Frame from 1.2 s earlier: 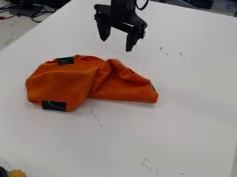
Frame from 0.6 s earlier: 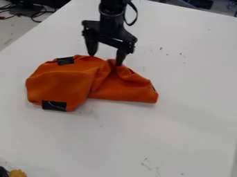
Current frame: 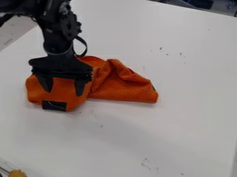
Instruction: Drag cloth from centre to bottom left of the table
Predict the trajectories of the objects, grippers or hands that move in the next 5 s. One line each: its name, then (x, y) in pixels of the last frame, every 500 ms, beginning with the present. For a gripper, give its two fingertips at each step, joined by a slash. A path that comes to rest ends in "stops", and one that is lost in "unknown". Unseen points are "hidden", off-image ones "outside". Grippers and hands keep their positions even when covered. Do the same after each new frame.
orange cloth: (89, 82) (89, 82) (88, 83) (85, 83) (83, 83) (80, 82) (64, 88) (57, 92) (55, 93) stops
black robot gripper: (49, 92)/(79, 96) (47, 98)/(75, 101) (48, 105)/(77, 107) (39, 101)/(60, 104) (31, 98)/(44, 100) (22, 95)/(28, 97) (3, 106)/(5, 108) (0, 122)/(0, 124) (0, 126)/(0, 129) (0, 128)/(0, 132) outside

